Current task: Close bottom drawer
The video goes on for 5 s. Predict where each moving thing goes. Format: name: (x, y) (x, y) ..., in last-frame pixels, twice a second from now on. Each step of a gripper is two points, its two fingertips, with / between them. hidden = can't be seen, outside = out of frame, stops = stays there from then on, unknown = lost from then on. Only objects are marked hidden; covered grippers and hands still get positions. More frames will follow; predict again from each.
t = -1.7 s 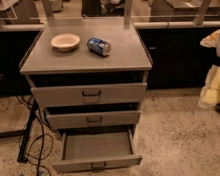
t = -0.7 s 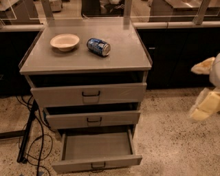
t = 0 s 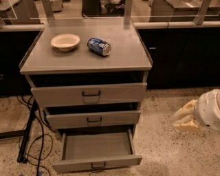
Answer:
robot gripper with yellow fingers: (174, 116)/(174, 125) (168, 119)/(168, 127) (163, 122)/(162, 128) (158, 126)/(156, 132) (151, 133)/(150, 138) (145, 141)/(144, 144) (139, 150)/(139, 153) (136, 159)/(136, 161) (136, 163)/(136, 165) (132, 162)/(132, 164) (128, 163)/(128, 165)

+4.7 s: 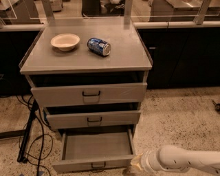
gray drawer with black handle: (97, 151) (97, 151) (97, 151) (97, 151) (97, 151) (97, 151) (97, 151) (97, 151) (97, 151) (97, 145) (97, 143)
robot gripper with yellow fingers: (131, 162)/(131, 164) (127, 164)/(127, 166) (123, 166)/(123, 168) (120, 167)/(120, 169) (119, 166)/(119, 168) (119, 166)/(118, 168) (119, 166)/(118, 168) (119, 166)/(118, 168) (121, 162)/(115, 172) (121, 154)/(113, 174) (116, 151)/(111, 165)

